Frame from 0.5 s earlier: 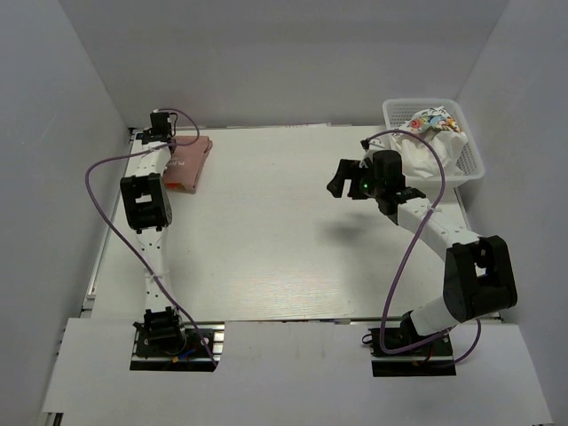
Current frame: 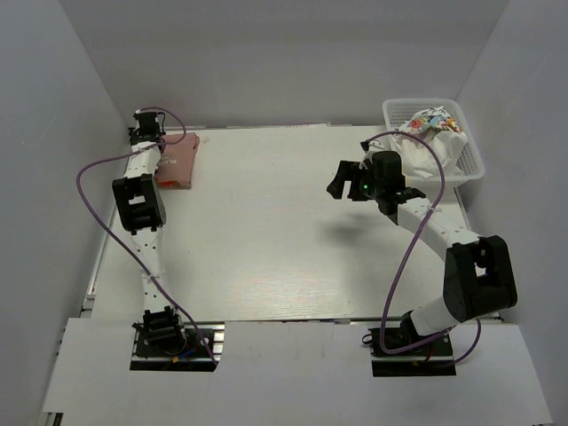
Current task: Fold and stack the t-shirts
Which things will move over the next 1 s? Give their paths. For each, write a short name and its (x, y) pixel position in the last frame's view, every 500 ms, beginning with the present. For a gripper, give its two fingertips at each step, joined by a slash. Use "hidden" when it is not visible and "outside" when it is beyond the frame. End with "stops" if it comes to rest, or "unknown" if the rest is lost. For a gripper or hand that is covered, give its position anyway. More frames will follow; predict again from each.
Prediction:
robot's left gripper: (134, 161)/(134, 161) (109, 139)/(136, 134) (175, 185)/(200, 172)

